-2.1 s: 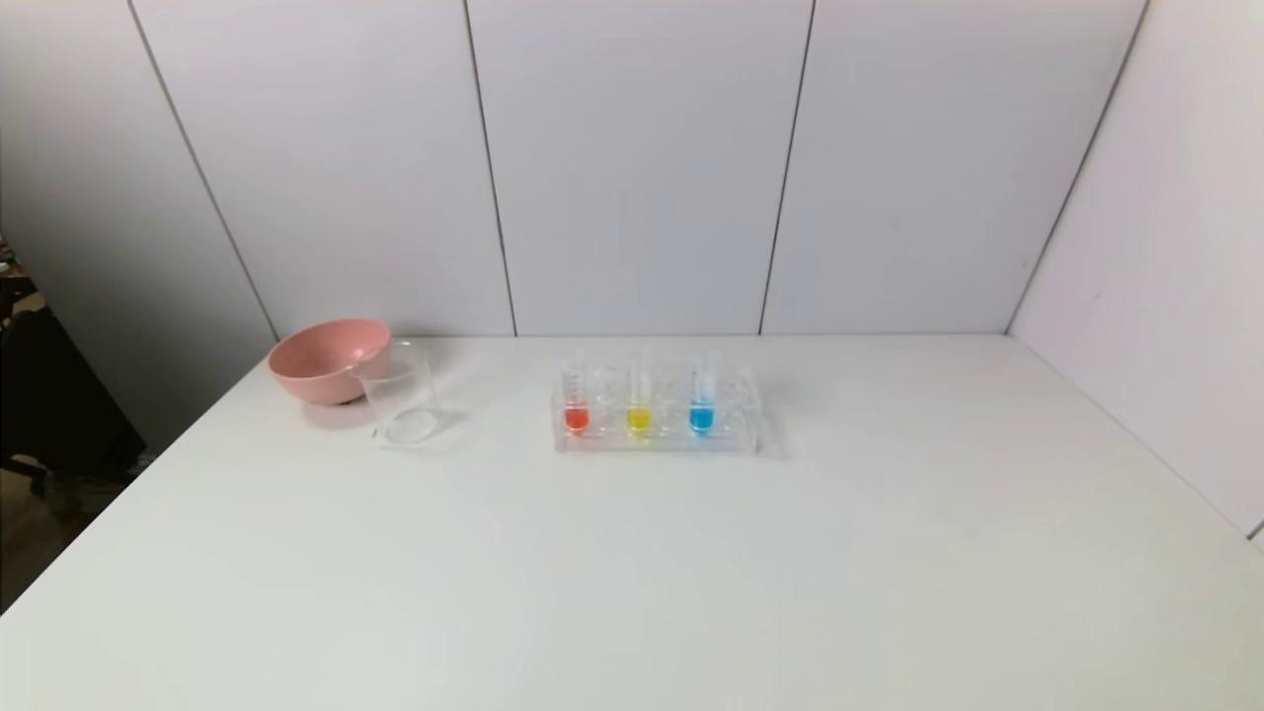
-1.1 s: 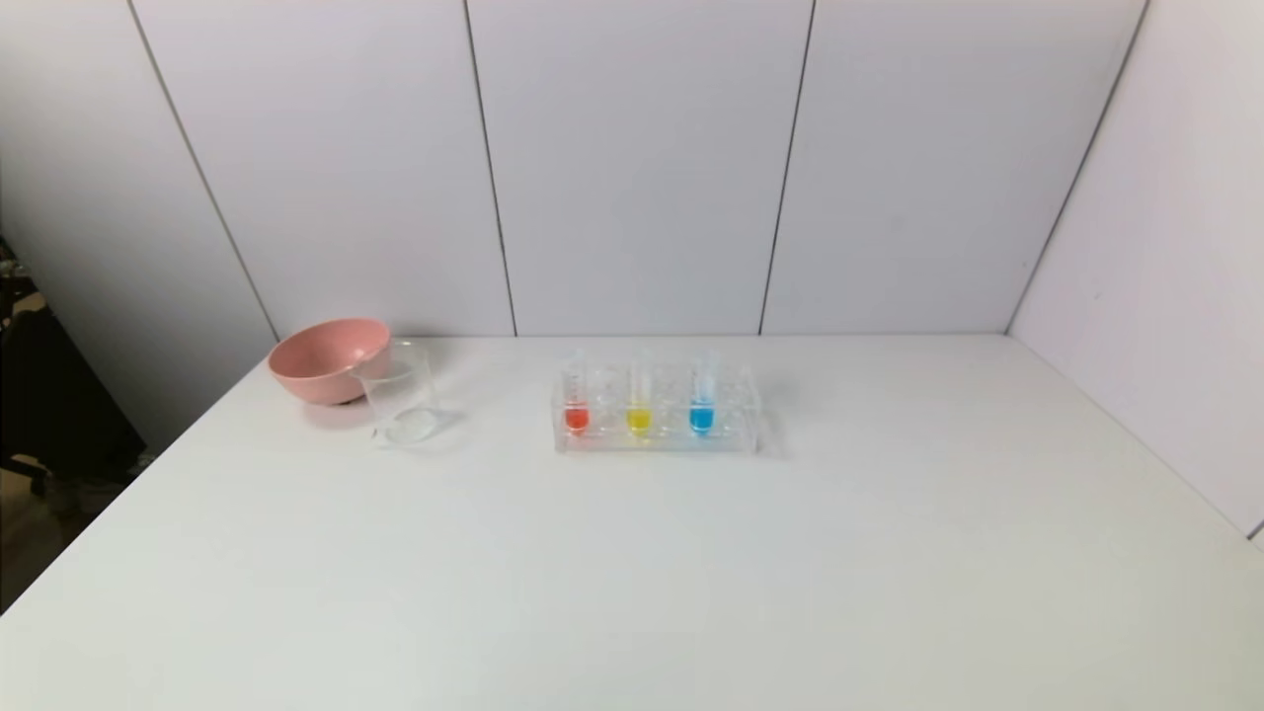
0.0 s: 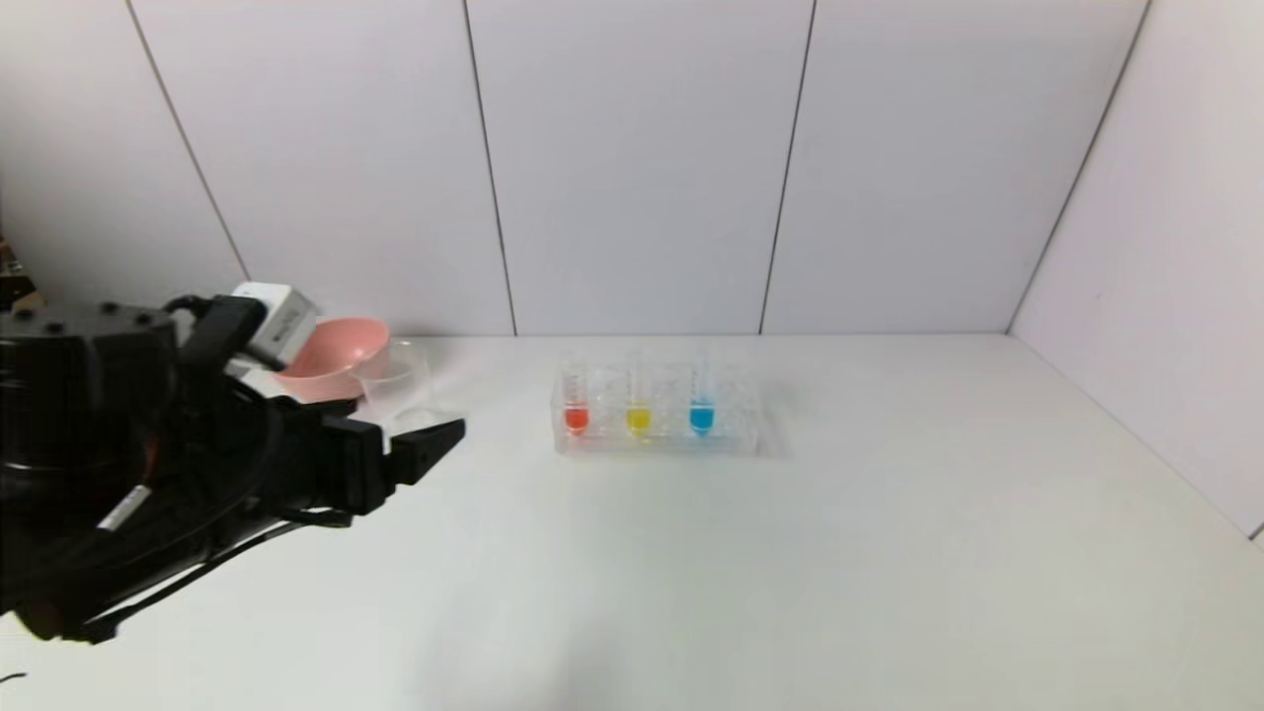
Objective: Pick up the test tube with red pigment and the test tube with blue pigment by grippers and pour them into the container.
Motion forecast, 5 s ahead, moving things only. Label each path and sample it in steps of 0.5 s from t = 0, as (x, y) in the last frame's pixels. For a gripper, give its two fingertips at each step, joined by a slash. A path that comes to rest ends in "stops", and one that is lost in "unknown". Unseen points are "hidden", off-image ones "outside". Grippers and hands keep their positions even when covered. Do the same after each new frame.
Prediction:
robot's left gripper: (345, 410)/(444, 427) (445, 401)/(551, 401) (503, 391)/(599, 388) (518, 390)/(605, 386) (519, 393)/(602, 391) (557, 383)/(592, 383) (577, 379)/(582, 380) (576, 373)/(581, 373) (573, 364)/(578, 364) (557, 370)/(595, 372) (533, 396)/(621, 400)

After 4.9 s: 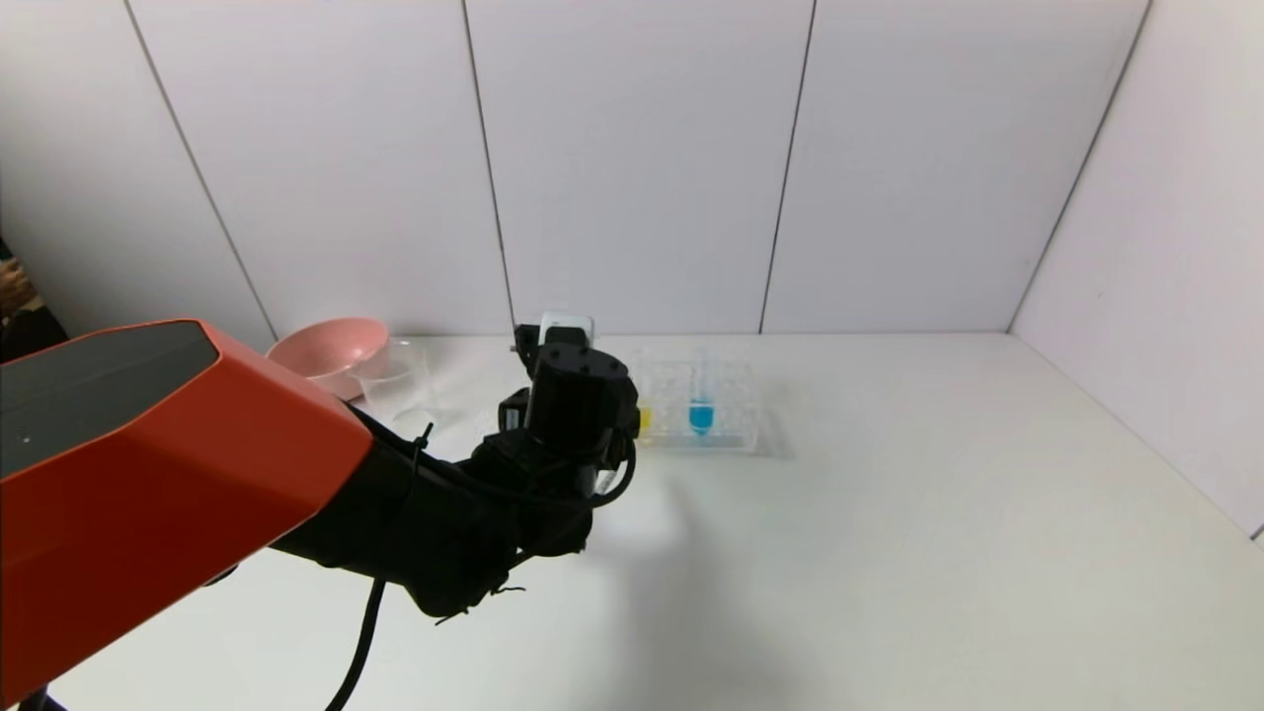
test tube with red pigment: hidden hidden hidden hidden hidden hidden hidden hidden hidden (498, 335) (377, 348)
robot's left gripper: (534, 394)/(619, 397) (533, 396)/(619, 399) (529, 389)/(611, 390) (532, 390)/(611, 390) (555, 387)/(587, 387) (563, 387)/(581, 387) (561, 377)/(580, 377) (557, 352)/(577, 352) (549, 318)/(571, 318) (506, 325)/(527, 329) (355, 332)/(372, 338)

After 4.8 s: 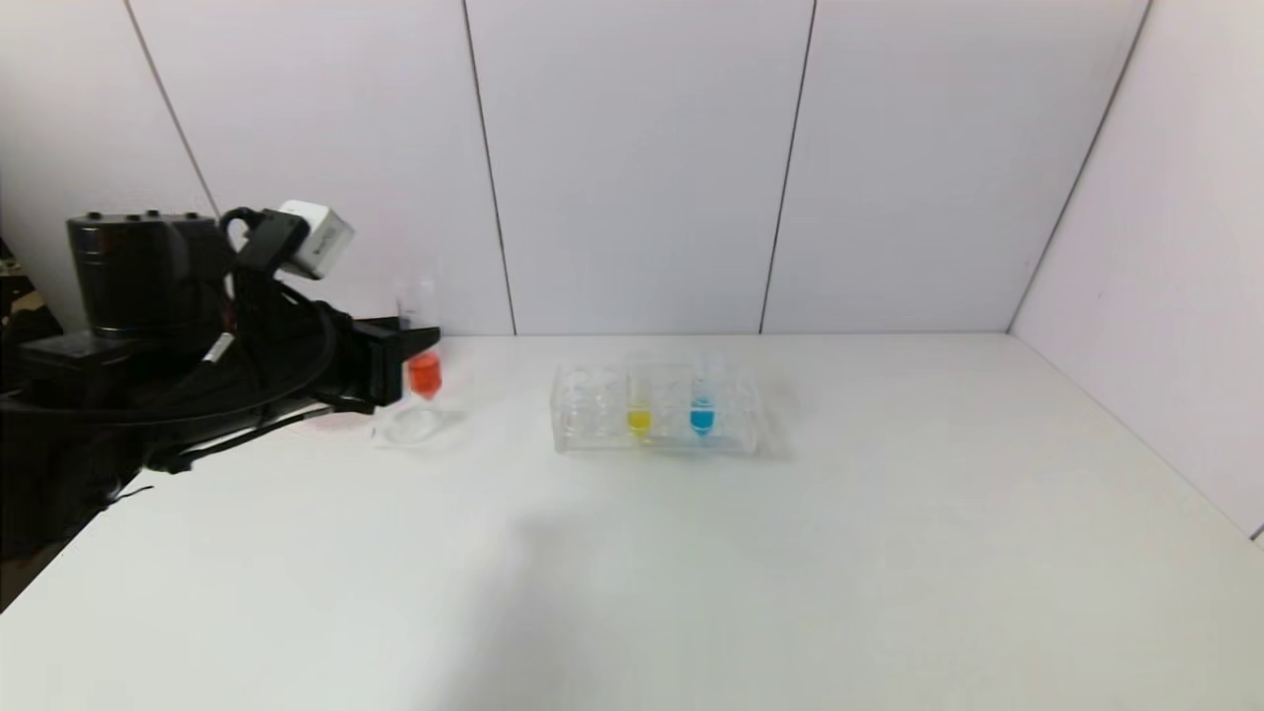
test tube with red pigment: (421, 342) (313, 356) (278, 339) (285, 307) (293, 310) (301, 332) (309, 353) (315, 352) (314, 350) (307, 350) (302, 351)
robot's left gripper: (417, 326)/(436, 332) (279, 344)/(294, 350) (269, 326)/(283, 332) (276, 287)/(289, 290) (302, 322)/(314, 326) (294, 354)/(302, 366) (316, 341)/(322, 355) (318, 335)/(324, 351) (327, 338)/(332, 355) (318, 337)/(323, 354) (309, 333)/(312, 351)

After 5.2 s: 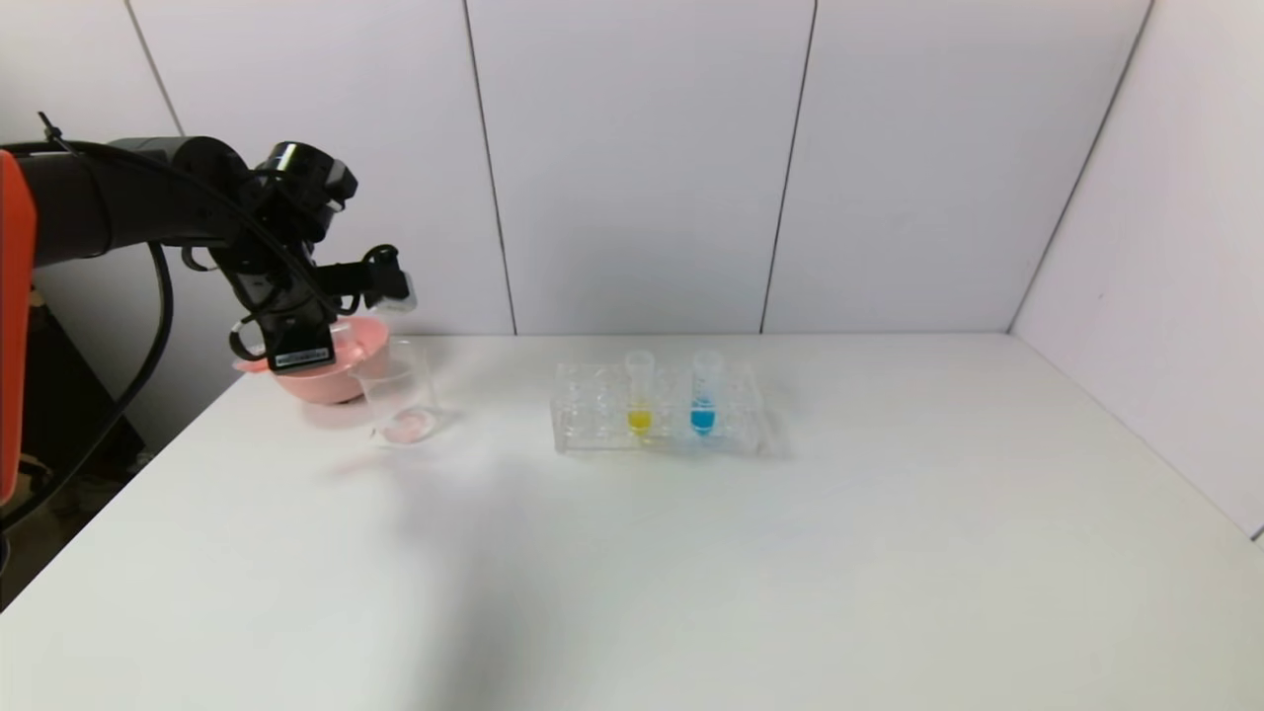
test tube with red pigment: (300, 352) (299, 351) (299, 349) (300, 348) (320, 346) (356, 330) (340, 308) (298, 300) (256, 291) (288, 294) (307, 312)
robot's left gripper: (309, 335)/(313, 353) (316, 336)/(319, 355) (310, 338)/(312, 357) (316, 342)/(317, 361) (331, 339)/(337, 356) (352, 317)/(369, 327) (329, 294)/(351, 297) (266, 289)/(291, 288) (243, 284)/(267, 282) (277, 280)/(297, 277) (288, 292)/(311, 290)

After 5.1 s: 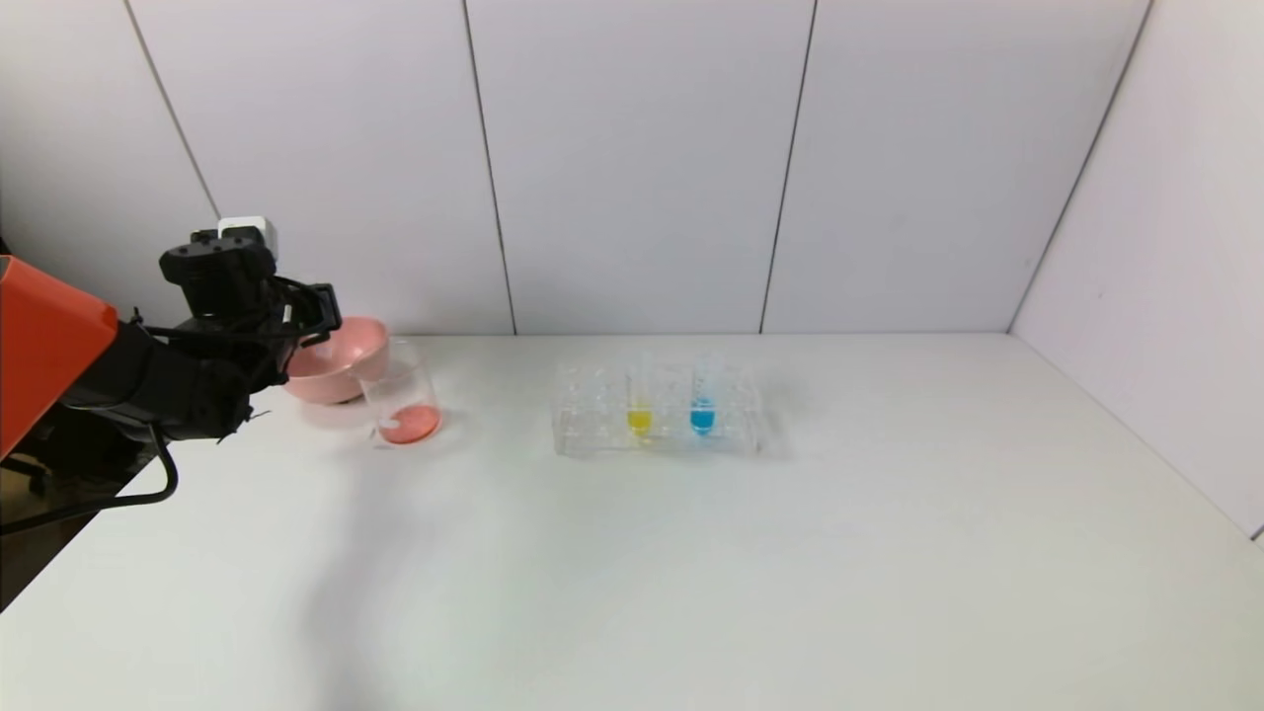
test tube with red pigment: (310, 314) (338, 343) (342, 357) (342, 357) hidden (342, 357) stops
robot's left gripper: (287, 293)/(313, 289) (257, 293)/(335, 284) (242, 300)/(332, 289) (292, 342)/(385, 341) (433, 393)/(543, 401) (552, 397)/(669, 401) (635, 399)/(749, 402) (692, 420)/(796, 425) (678, 406)/(769, 407) (671, 399)/(757, 399) (665, 395)/(748, 395)

